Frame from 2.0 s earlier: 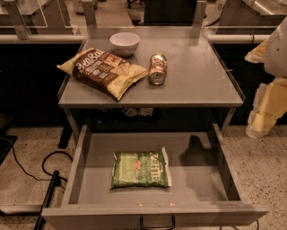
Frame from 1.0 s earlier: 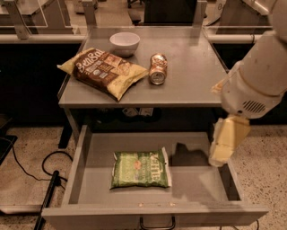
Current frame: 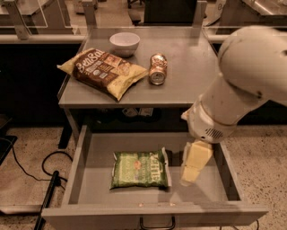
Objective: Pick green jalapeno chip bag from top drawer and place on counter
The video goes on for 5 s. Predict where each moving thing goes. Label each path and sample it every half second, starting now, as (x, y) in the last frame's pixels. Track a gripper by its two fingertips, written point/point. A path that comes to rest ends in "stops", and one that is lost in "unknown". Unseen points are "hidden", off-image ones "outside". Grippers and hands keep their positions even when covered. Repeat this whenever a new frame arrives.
robot gripper: (185, 183)/(183, 116) (165, 189)/(163, 127) (160, 189)/(157, 130) (150, 187)/(149, 132) (145, 188)/(146, 135) (142, 190)/(144, 138) (142, 191)/(144, 140) (143, 192)/(145, 142) (144, 195)/(147, 145) (144, 185)/(146, 156) (143, 176)/(144, 167)

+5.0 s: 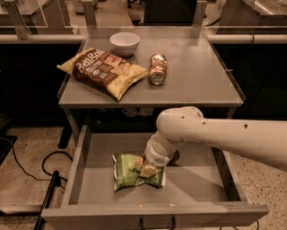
green jalapeno chip bag: (139, 172) (138, 172) (142, 167) (150, 154) (162, 137) (175, 130) (186, 136) (206, 130) (211, 124) (209, 113) (209, 91)
robot gripper: (143, 176)/(144, 167) (143, 175)/(144, 168) (146, 169)/(147, 163) (153, 157)/(155, 150) (165, 140)/(166, 133) (177, 132)/(178, 125) (189, 139)/(190, 132) (208, 135)/(209, 127) (213, 130)/(214, 121) (211, 119)/(212, 111) (210, 97)/(211, 89)

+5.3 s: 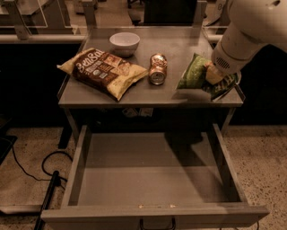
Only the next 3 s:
green jalapeno chip bag: (209, 77) (212, 70) (211, 68) (208, 69) (207, 70) (207, 74) (207, 75)
robot gripper: (210, 82)/(210, 75) (212, 74)/(212, 68) (211, 72)/(211, 66) (208, 73)/(208, 67) (207, 73)/(207, 66) (203, 79)/(205, 62) (195, 86)/(200, 51)

